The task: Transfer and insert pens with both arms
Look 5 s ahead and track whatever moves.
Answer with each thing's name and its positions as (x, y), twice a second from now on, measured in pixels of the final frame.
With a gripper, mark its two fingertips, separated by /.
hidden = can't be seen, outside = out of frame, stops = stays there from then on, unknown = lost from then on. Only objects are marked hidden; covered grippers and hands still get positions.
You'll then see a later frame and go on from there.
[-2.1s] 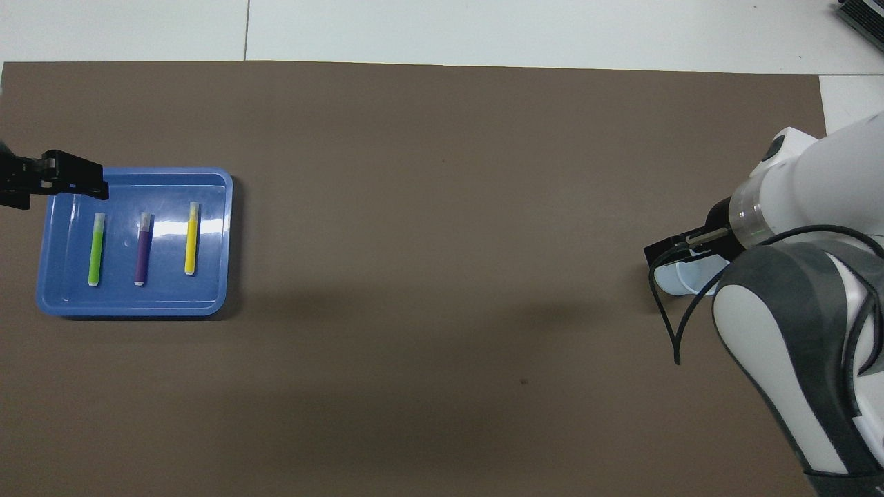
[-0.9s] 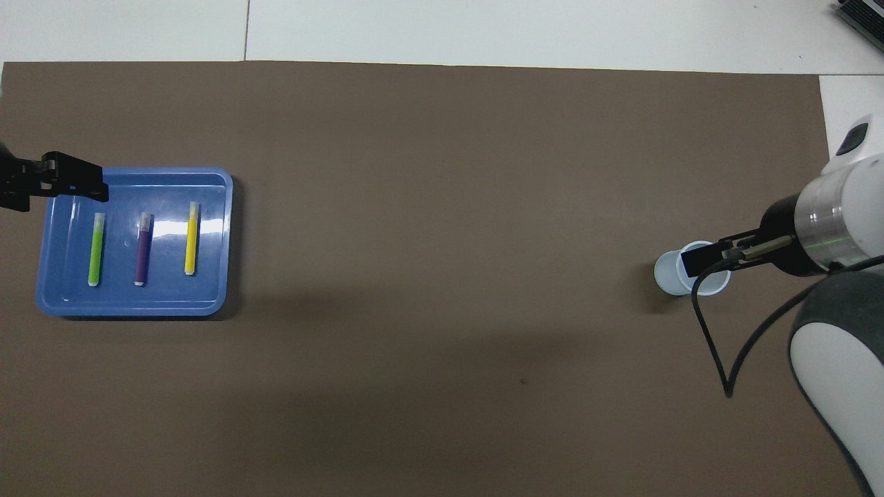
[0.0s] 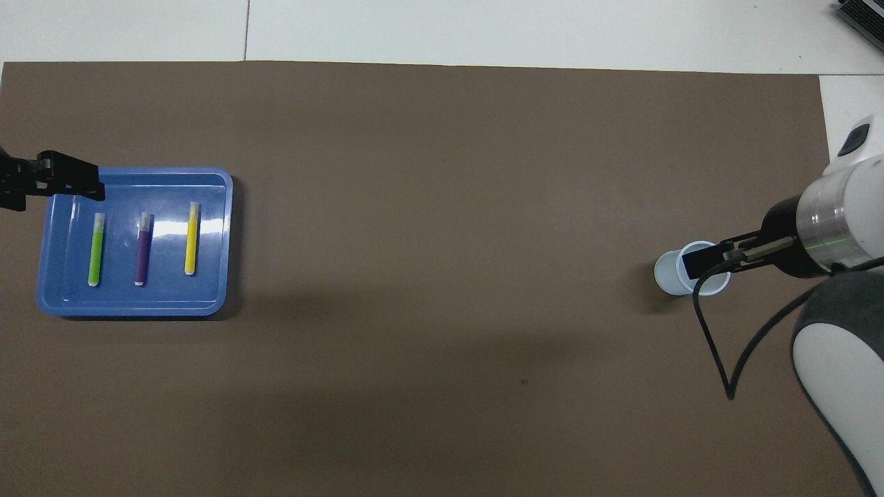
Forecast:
yellow pen: (192, 239) (192, 239) (192, 239) (192, 239) (192, 239) (192, 239) (192, 239) (192, 239) (193, 239) (190, 235) (174, 222)
robot's left gripper: (95, 191)/(20, 201) (111, 199)/(41, 210) (144, 214)/(83, 224) (167, 218)/(111, 228) (183, 215)/(131, 224) (204, 214)/(156, 223) (209, 226)/(165, 233) (210, 232)/(173, 238) (199, 232)/(190, 234) (199, 232)/(190, 234) (179, 217)/(171, 218)
robot's right gripper: (760, 248)/(691, 266) (781, 246)/(710, 261) (754, 250)/(686, 267) (746, 252)/(679, 269) (755, 254)/(687, 266) (699, 257)/(638, 258) (654, 268)/(597, 257) (629, 281)/(572, 268) (610, 293)/(552, 283) stops

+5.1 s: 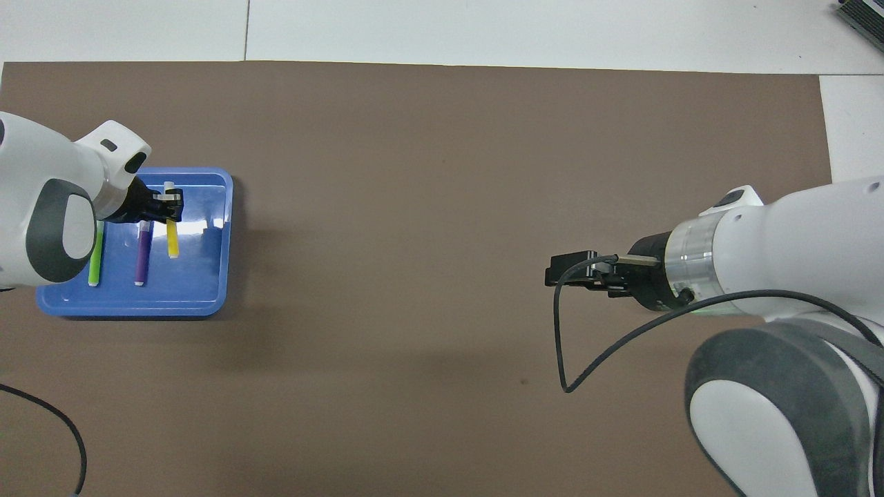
yellow pen: (171, 220) (155, 214) (176, 200) (205, 195) (253, 202) (295, 219) (310, 232) (310, 241) stops
robot's left gripper: (175, 214)/(166, 216) (157, 202)/(148, 207) (174, 185)/(167, 194) (190, 181)/(186, 192) (246, 192)/(243, 204) (283, 210)/(281, 222) (298, 229)/(297, 242) (294, 232)/(293, 245) stops
robot's right gripper: (607, 289)/(549, 278) (592, 289)/(538, 270) (541, 278)/(495, 244) (483, 258)/(456, 209) (401, 270)/(376, 222) (380, 257)/(355, 206) (350, 263)/(325, 221) (343, 257)/(325, 226) (340, 249)/(328, 227) stops

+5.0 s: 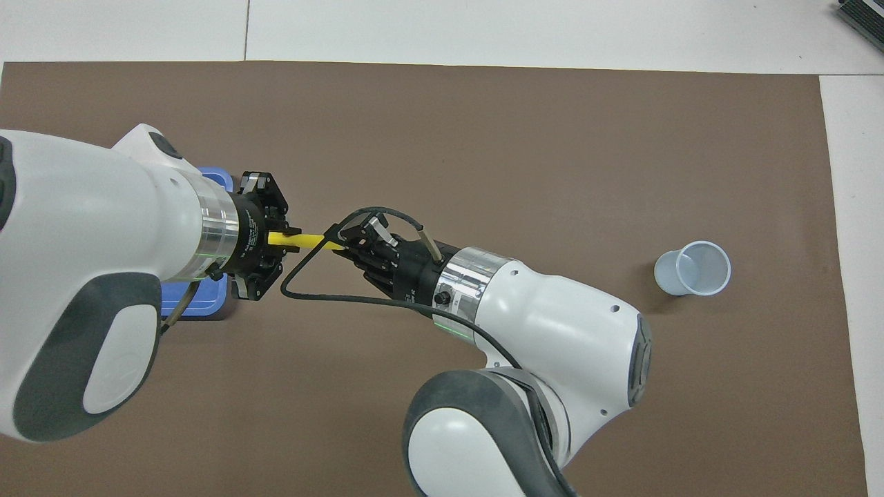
yellow pen: (307, 242) (307, 242) (307, 242) (308, 245) (413, 256) (527, 266) (649, 260) hidden hidden (692, 273) hidden
robot's left gripper: (291, 232)/(290, 245) (291, 232)/(290, 245) (292, 230)/(291, 249) (293, 220)/(290, 259) (292, 214)/(285, 267) (252, 225)/(223, 268) (183, 241)/(140, 266) (133, 256)/(91, 269) (129, 249)/(94, 256) (128, 233)/(95, 239) (138, 227)/(103, 230)
robot's right gripper: (336, 244)/(329, 233) (335, 243)/(330, 232) (336, 242)/(330, 232) (338, 244)/(332, 234) (417, 243)/(408, 236) (544, 247)/(533, 249) (669, 230)/(660, 239) (700, 226)/(693, 237) (709, 238)/(703, 249) (723, 224)/(698, 265) (694, 229)/(656, 273)

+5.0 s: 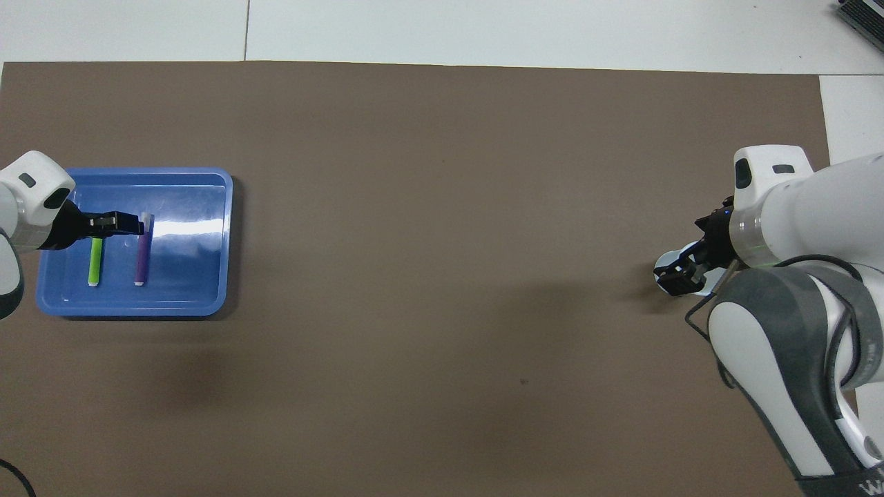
purple pen: (142, 248) (142, 248) (142, 248) (142, 248) (142, 248) (142, 248) (143, 248) (143, 245) (139, 238) (133, 230) (144, 227)
robot's left gripper: (137, 227)/(102, 231) (137, 225)/(101, 228) (147, 228)/(113, 230) (151, 234)/(122, 236) (152, 237)/(124, 239) (154, 240)/(128, 242) (145, 240)/(137, 241) (147, 239)/(139, 240) (140, 226)/(132, 228) (131, 214)/(122, 220) (127, 212)/(120, 221)
robot's right gripper: (700, 227)/(662, 272) (633, 258)/(585, 285) (592, 281)/(539, 287) (553, 290)/(500, 279) (538, 289)/(486, 271) (532, 286)/(484, 261) (532, 286)/(484, 260) (530, 287)/(482, 260) (523, 286)/(475, 258) stops

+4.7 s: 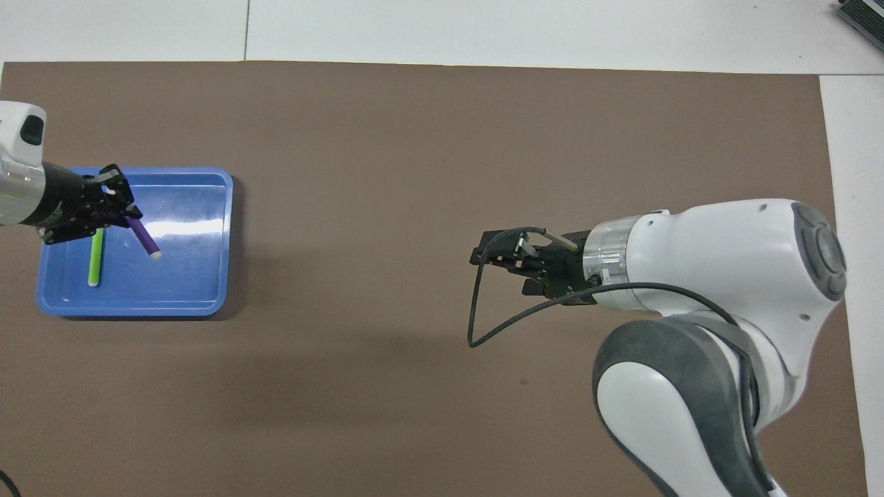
purple pen: (137, 228) (149, 226) (192, 227) (253, 238) (293, 252) (308, 261) stops
robot's left gripper: (134, 212)/(126, 219) (127, 213)/(121, 223) (177, 214)/(175, 226) (234, 227)/(233, 240) (275, 245)/(275, 258) (290, 254)/(290, 267) (287, 258)/(287, 271) (287, 258)/(287, 271) (286, 259)/(286, 273) (285, 259)/(285, 273) (285, 247)/(284, 286)
robot's right gripper: (522, 286)/(475, 258) (522, 286)/(475, 258) (511, 287)/(466, 254) (455, 267)/(417, 226) (414, 269)/(381, 221) (370, 281)/(335, 234) (356, 282)/(326, 242) (336, 277)/(314, 249) (328, 269)/(318, 256) stops

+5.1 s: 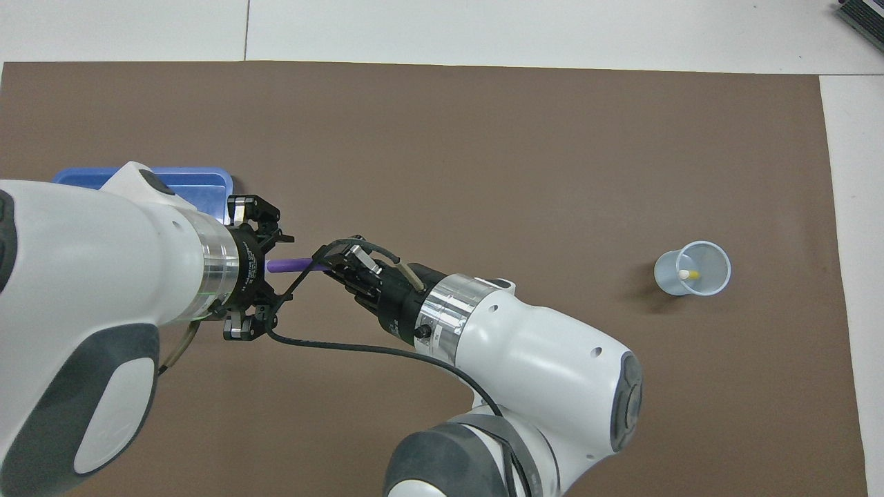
purple pen: (307, 265) (329, 268) (463, 290) hidden hidden (699, 258) (691, 268) hidden hidden hidden hidden
robot's left gripper: (284, 240)/(283, 293) (282, 231)/(277, 300) (247, 232)/(218, 292) (148, 249)/(102, 284) (70, 280)/(19, 298) (59, 275)/(11, 285) (76, 257)/(33, 262) (94, 246)/(53, 248) (96, 233)/(55, 233) (101, 239)/(64, 238) (105, 244)/(72, 244)
robot's right gripper: (326, 264)/(319, 254) (366, 258)/(356, 251) (471, 274)/(459, 274) (640, 256)/(630, 265) (692, 227)/(685, 239) (702, 237)/(696, 248) (713, 226)/(692, 269) (687, 231)/(657, 281) (624, 256)/(577, 288) (575, 280)/(520, 288) (541, 290)/(486, 280)

